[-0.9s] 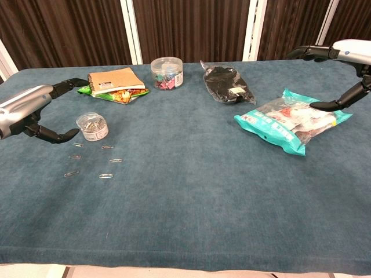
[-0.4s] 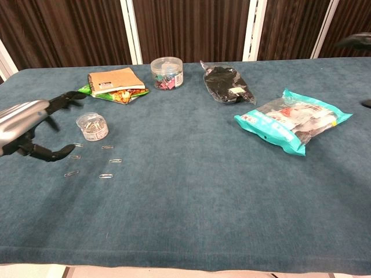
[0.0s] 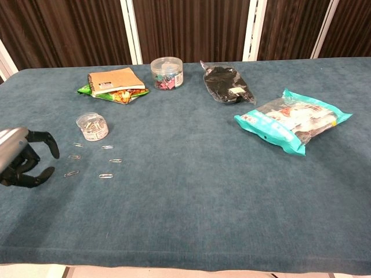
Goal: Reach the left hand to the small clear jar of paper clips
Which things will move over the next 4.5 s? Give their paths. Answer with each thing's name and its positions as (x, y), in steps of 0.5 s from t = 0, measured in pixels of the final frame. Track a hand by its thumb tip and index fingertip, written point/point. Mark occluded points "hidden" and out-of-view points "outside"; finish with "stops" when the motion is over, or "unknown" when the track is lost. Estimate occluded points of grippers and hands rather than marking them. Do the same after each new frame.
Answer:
metal paper clip: (71, 174) (71, 174) (71, 174) (70, 172) (67, 172) (61, 149) (73, 123) (88, 118) (91, 126) (91, 126)
left robot hand: (54, 168)/(57, 158) (71, 173)/(72, 164) (76, 174)/(76, 169) (74, 173)/(76, 171) (71, 173)/(73, 171) (64, 149)/(66, 147) (76, 124)/(78, 122) (92, 119)/(93, 117) (94, 121)/(95, 113) (88, 112)/(92, 96)

